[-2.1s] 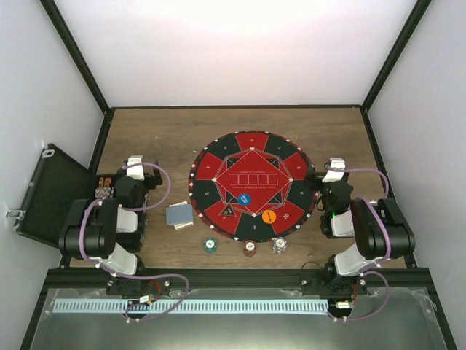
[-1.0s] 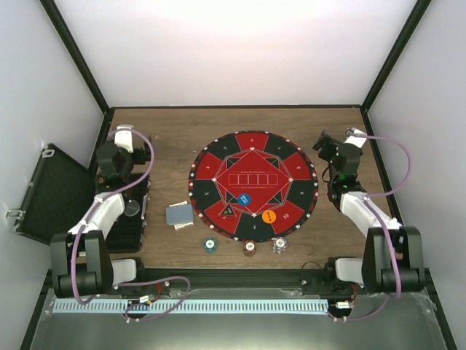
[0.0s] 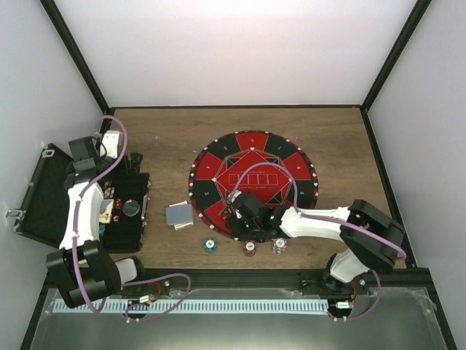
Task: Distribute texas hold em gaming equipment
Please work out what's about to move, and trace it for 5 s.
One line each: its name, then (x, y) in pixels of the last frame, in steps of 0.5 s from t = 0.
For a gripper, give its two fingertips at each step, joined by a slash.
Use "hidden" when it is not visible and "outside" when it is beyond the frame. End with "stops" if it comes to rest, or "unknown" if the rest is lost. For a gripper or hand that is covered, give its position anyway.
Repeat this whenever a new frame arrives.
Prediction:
black triangular all-in marker: (228, 211) (228, 211) hidden (210, 196) stops
robot's right gripper: (226, 225)/(237, 218) (229, 221)/(239, 215) (225, 214)/(233, 209) (211, 202)/(218, 198) (213, 202)/(224, 196) (234, 205)/(245, 200) (235, 196)/(247, 192) (240, 197)/(248, 194) (242, 191)/(246, 190) (259, 169)/(260, 169) (255, 134)/(256, 134)

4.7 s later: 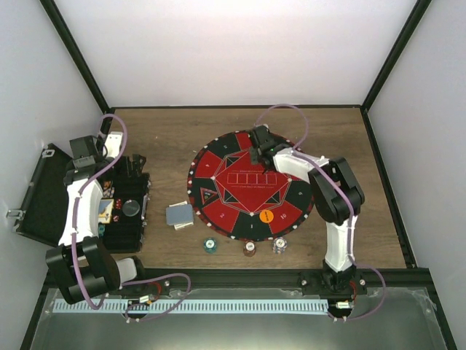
orange big blind button: (267, 216) (267, 216) (267, 216) (267, 216) hidden hidden hidden hidden (282, 211) stops
robot's left gripper: (120, 156)/(145, 159) (122, 155)/(145, 158) (120, 153)/(144, 156) (119, 152)/(144, 155) (121, 157)/(145, 161) (121, 158)/(146, 162) (120, 161)/(145, 165) (115, 165)/(141, 170) stops
robot's right gripper: (261, 150)/(262, 150) (254, 132)/(255, 131) (240, 142)/(255, 136) (241, 181)/(259, 176) (248, 224)/(259, 220) (265, 216)/(276, 215) (229, 209)/(247, 202) (200, 247)/(218, 234) (202, 250)/(217, 239) (205, 248)/(214, 241) (208, 245)/(217, 238)

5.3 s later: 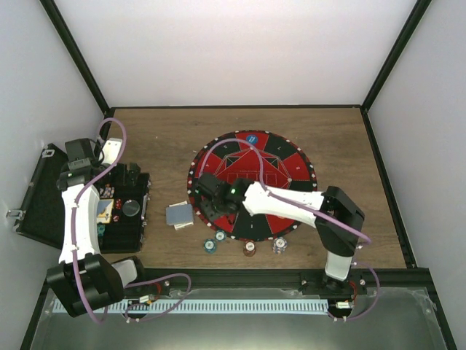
robot's right gripper: (208, 210)/(218, 204) (210, 203)/(220, 198) (210, 210)/(220, 204) (210, 213)/(225, 203) (198, 246)/(214, 231) (203, 252)/(216, 240) (207, 250)/(215, 243) (207, 250)/(215, 242) (207, 247)/(215, 239) (229, 169)/(240, 166) (246, 153)/(255, 152)

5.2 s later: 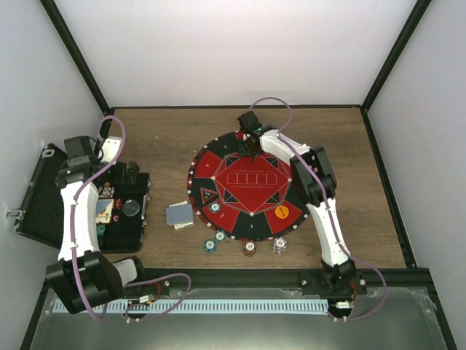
robot's right gripper: (242, 151)/(252, 150) (238, 151)/(254, 148) (204, 192)/(223, 180) (201, 259)/(217, 243) (206, 259)/(220, 246) (204, 255)/(217, 243) (203, 252)/(213, 242) (204, 249)/(213, 241) (205, 244)/(213, 236) (235, 199)/(246, 196) (277, 191)/(288, 191)

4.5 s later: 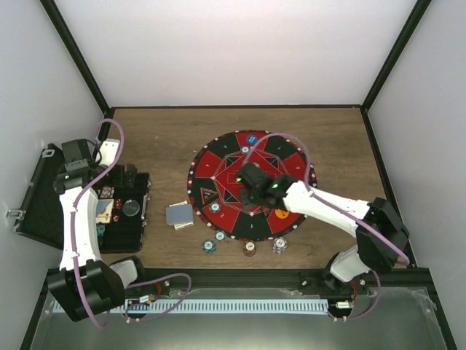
robot's right gripper: (243, 197)/(253, 194) (277, 191)/(287, 192) (280, 196)/(290, 196) (278, 193)/(296, 193) (237, 223)/(260, 214) (243, 253)/(260, 244) (245, 252)/(258, 245) (246, 251)/(256, 246) (240, 240)/(251, 234) (222, 196)/(232, 192) (223, 197)/(232, 192)

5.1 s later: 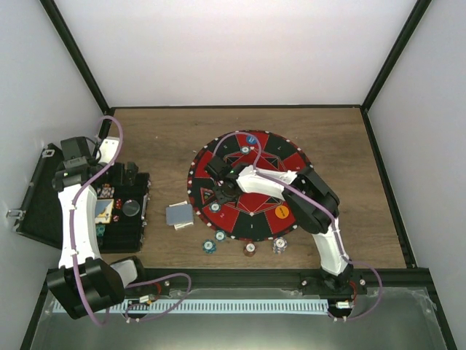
robot's right gripper: (222, 196)/(231, 192) (217, 195)/(226, 191) (213, 196)/(227, 189) (219, 196)/(237, 188) (241, 249)/(260, 238) (241, 253)/(256, 244) (244, 252)/(257, 245) (246, 251)/(256, 245) (240, 225)/(251, 221) (258, 152)/(268, 151) (254, 148)/(264, 147)

